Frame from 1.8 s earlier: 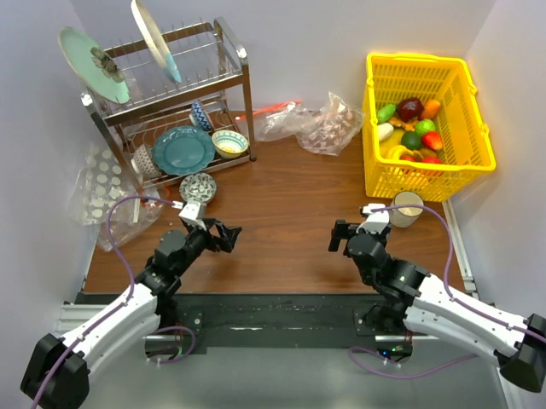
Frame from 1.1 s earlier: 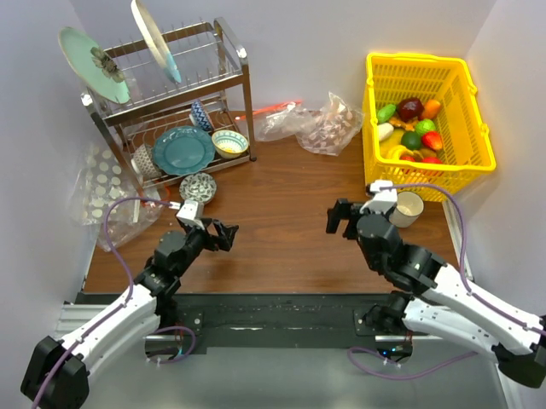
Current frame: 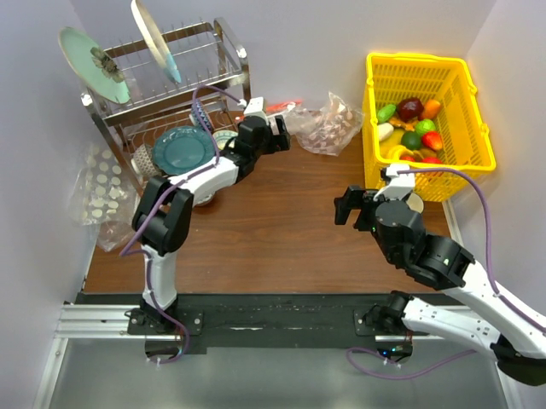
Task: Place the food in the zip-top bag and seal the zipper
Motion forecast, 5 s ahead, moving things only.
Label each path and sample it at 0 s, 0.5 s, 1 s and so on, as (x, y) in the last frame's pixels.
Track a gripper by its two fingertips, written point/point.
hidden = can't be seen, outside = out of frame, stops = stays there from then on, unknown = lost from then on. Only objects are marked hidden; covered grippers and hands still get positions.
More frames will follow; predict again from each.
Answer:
clear zip-top bag with orange zipper: (275, 121) (285, 127) (295, 133) (295, 157) (281, 197) (277, 204) (273, 211) (271, 213) (271, 206) (266, 227) (263, 229)
crumpled pink-dotted plastic bag: (328, 126) (331, 128) (333, 130) (332, 137) (329, 147) stops
robot's left gripper: (265, 139)/(289, 136) (259, 140)/(283, 133) (271, 134)/(271, 134) (283, 154)/(283, 154) (256, 208)/(256, 208) (219, 223)/(244, 225) (223, 211)/(250, 213) (226, 222)/(251, 226) (227, 228)/(251, 232) (238, 196)/(265, 200) (255, 195)/(278, 194)
robot's right gripper: (336, 198)/(370, 198) (340, 200)/(374, 200) (336, 203)/(370, 203) (322, 200)/(355, 199) (327, 207)/(360, 208) (311, 217)/(342, 214) (301, 187)/(326, 185) (279, 190)/(296, 183) (292, 189)/(292, 189) (286, 212)/(286, 212) (294, 213)/(294, 213)

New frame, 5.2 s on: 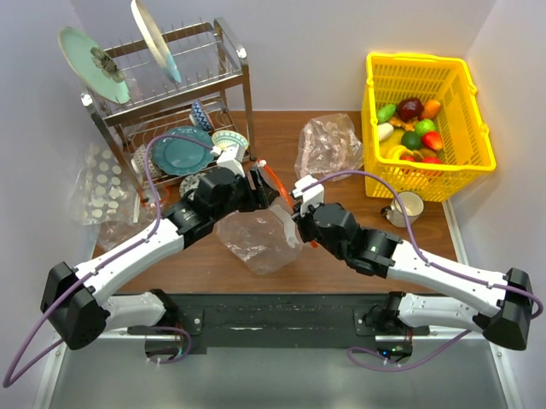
clear zip-top bag with orange zipper: (263, 224) (260, 224) (259, 228) (257, 232) (254, 233) (254, 232) (256, 224) (258, 218) (256, 214) (255, 211) (248, 221)
robot's left gripper: (260, 194)/(277, 193) (266, 190)/(286, 189) (278, 192)/(283, 192) (276, 195)/(276, 195) (273, 200)/(273, 200) (271, 203)/(271, 203) (263, 194)/(278, 199) (279, 211)/(290, 215) (264, 211)/(277, 215) (262, 207)/(262, 207) (239, 209)/(239, 209)
robot's right gripper: (293, 214)/(293, 214) (289, 219)/(289, 219) (284, 222)/(284, 222) (292, 221)/(304, 214) (282, 221)/(295, 214) (277, 225)/(278, 225) (287, 219)/(287, 219) (283, 215)/(283, 215) (281, 212)/(281, 212) (289, 213)/(289, 213) (288, 231)/(289, 231)

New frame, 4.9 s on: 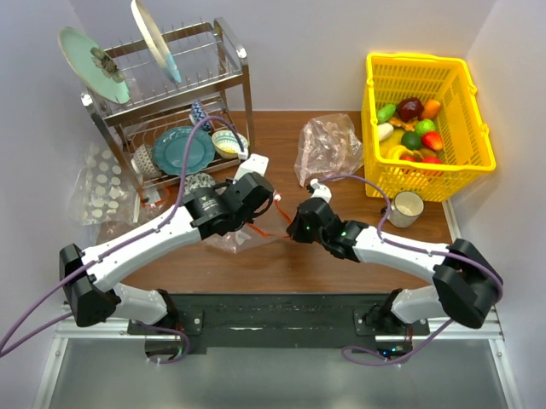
clear zip-top bag with orange zipper: (247, 222) (250, 220) (255, 213) (262, 202) (266, 198) stops
yellow banana bunch: (399, 154) (399, 154) hidden (399, 154) (399, 154) hidden hidden (415, 132) (383, 134) (334, 178) (299, 224)
robot's left gripper: (242, 205)/(242, 205) (251, 209)/(251, 209) (259, 206)/(259, 206) (262, 197)/(262, 197) (261, 196)/(261, 196) (262, 197)/(262, 197) (261, 195)/(261, 195) (262, 195)/(262, 195) (262, 195)/(262, 195) (262, 195)/(262, 195) (267, 192)/(267, 192)
robot's right gripper: (289, 229)/(289, 229) (284, 229)/(293, 228) (298, 189)/(310, 188) (374, 110)/(388, 114) (400, 128)/(414, 134) (381, 154)/(404, 161) (384, 165)/(395, 168) (401, 131)/(413, 136) (381, 116)/(393, 120) (291, 202)/(297, 199) (292, 234)/(295, 227)

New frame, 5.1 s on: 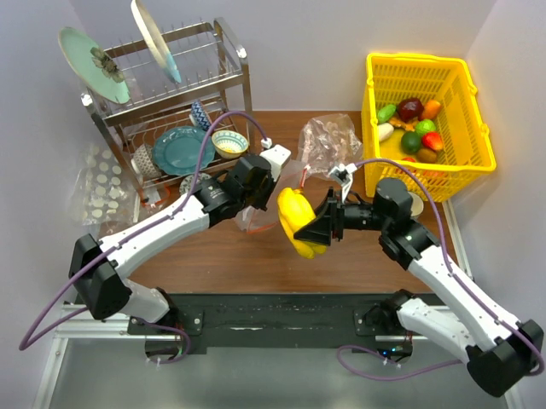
clear zip-top bag with orange zipper: (269, 196) (278, 196) (276, 202) (280, 213) (287, 219) (296, 216) (292, 217) (288, 218) (300, 212) (312, 205) (253, 193)
yellow banana bunch: (300, 223) (296, 227) (294, 225) (293, 228) (304, 227) (311, 211) (298, 208) (293, 210) (303, 207) (337, 209) hidden
robot's left gripper: (267, 192)/(267, 192) (275, 190)/(275, 190) (271, 198)/(271, 198) (282, 211)/(282, 211) (284, 218)/(284, 218) (297, 207)/(297, 207) (295, 200)/(295, 200) (293, 202)/(293, 202) (290, 200)/(290, 200) (276, 185)/(276, 185) (260, 182)/(260, 182)
robot's right gripper: (294, 234)/(296, 227) (291, 238)/(292, 231) (285, 228)/(290, 226) (285, 220)/(288, 225) (295, 206)/(300, 222) (303, 198)/(313, 210) (307, 206)/(326, 215) (322, 205)/(339, 208) (328, 210)/(328, 210) (330, 168)/(330, 168) (310, 181)/(330, 181)

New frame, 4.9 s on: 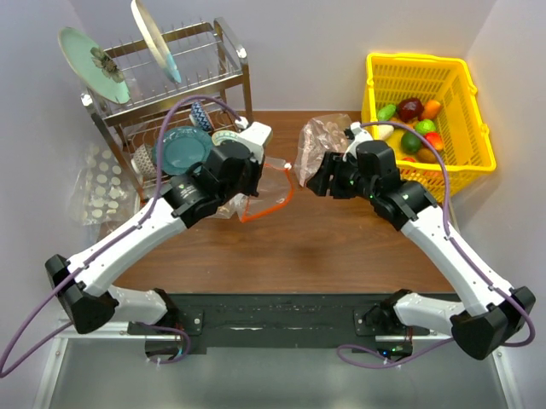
clear zip-top bag with orange zipper: (252, 190) (257, 202) (260, 209) stops
bright red apple: (408, 165) hidden (408, 165) (408, 165) (408, 165) (405, 158) (402, 135) (353, 153) (295, 201) (271, 217) (259, 213)
robot's left gripper: (260, 174)/(260, 174) (263, 196)/(263, 196) (268, 198)/(268, 198) (267, 197)/(267, 197) stops
robot's right gripper: (309, 183)/(326, 184) (345, 147)/(379, 151) (399, 118)/(431, 128) (402, 153)/(428, 165) (393, 160)/(416, 171) (399, 161)/(413, 168) (409, 124)/(424, 133) (347, 156)/(358, 161) (294, 211)/(304, 212) (264, 211)/(285, 211) (287, 186)/(314, 180)

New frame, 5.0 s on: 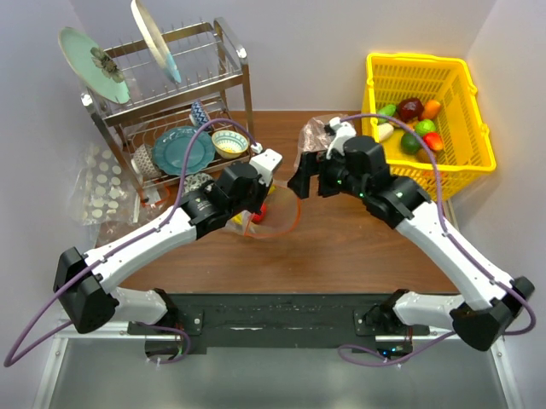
orange-red peach: (433, 175) (433, 175) hidden (433, 175) (433, 175) hidden hidden (417, 158) (421, 152) (417, 147) (373, 143)
robot's right gripper: (289, 183)/(317, 177) (315, 169)/(349, 169) (335, 153)/(372, 152) (403, 125)/(435, 136) (411, 139)/(439, 152) (399, 169)/(424, 181) (409, 174)/(427, 183) (408, 171)/(427, 180) (418, 144)/(439, 156) (412, 137)/(434, 147) (379, 109)/(403, 113)

